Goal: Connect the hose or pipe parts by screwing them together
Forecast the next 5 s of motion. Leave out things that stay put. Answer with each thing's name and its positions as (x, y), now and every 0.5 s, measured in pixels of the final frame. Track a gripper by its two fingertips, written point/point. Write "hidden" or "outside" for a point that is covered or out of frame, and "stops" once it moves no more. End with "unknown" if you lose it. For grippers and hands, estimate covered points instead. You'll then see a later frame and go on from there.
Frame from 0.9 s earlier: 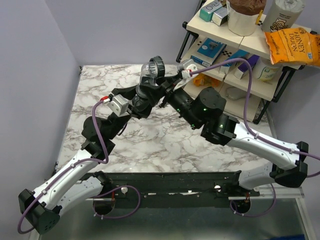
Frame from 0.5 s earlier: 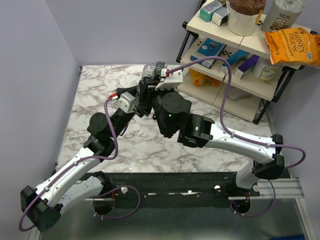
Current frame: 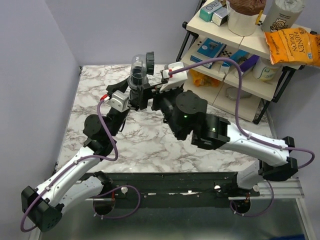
grey corrugated hose: (135, 97) (136, 100) (144, 116) (150, 126) (151, 128) (154, 128) (154, 126) (148, 110) (144, 103) (138, 101) (140, 107)
clear elbow fitting with grey nut: (142, 67) (133, 67) (147, 88) (156, 102) (157, 104) (160, 104) (161, 99) (156, 88) (150, 77) (139, 73) (140, 80)
robot's left gripper: (135, 75)/(149, 83) (130, 73)/(145, 82) (154, 96)/(161, 112) (156, 102)/(160, 121) (159, 105)/(162, 123) (164, 106)/(166, 124) (161, 100)/(166, 116) (154, 91)/(164, 104) (145, 87)/(157, 96) (139, 82)/(152, 91) (130, 79)/(144, 86)
robot's right gripper: (137, 86)/(161, 79) (155, 107)/(171, 88) (166, 115)/(169, 89) (168, 119)/(160, 91) (165, 118)/(153, 93) (161, 114)/(152, 98) (159, 110)/(154, 94) (153, 98)/(160, 87) (145, 85)/(158, 83) (138, 84)/(160, 78) (159, 100)/(172, 81)

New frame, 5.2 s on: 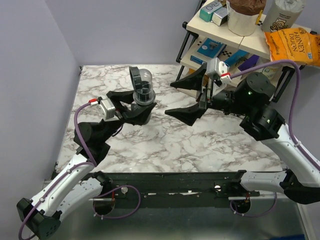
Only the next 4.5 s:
grey corrugated hose: (142, 111) (146, 117) (147, 118) (149, 119) (143, 109) (139, 101) (136, 102) (133, 120) (132, 137) (138, 143)
clear elbow fitting with grey nut: (142, 84) (149, 90) (152, 93) (154, 95) (149, 80) (150, 74) (163, 78) (179, 96) (190, 116) (194, 116)
robot's left gripper: (146, 88)/(155, 101) (159, 104)/(163, 121) (160, 104)/(163, 120) (158, 100)/(164, 115) (148, 88)/(159, 99) (140, 88)/(152, 96) (148, 93)/(159, 102) (170, 115)/(177, 125) (178, 125)/(183, 135) (182, 118)/(191, 131)
robot's right gripper: (166, 109)/(171, 83) (165, 120)/(159, 94) (157, 115)/(149, 95) (155, 110)/(152, 96) (143, 93)/(150, 83) (137, 85)/(151, 84) (172, 100)/(192, 100) (202, 112)/(222, 114) (205, 114)/(224, 116) (203, 119)/(222, 119)

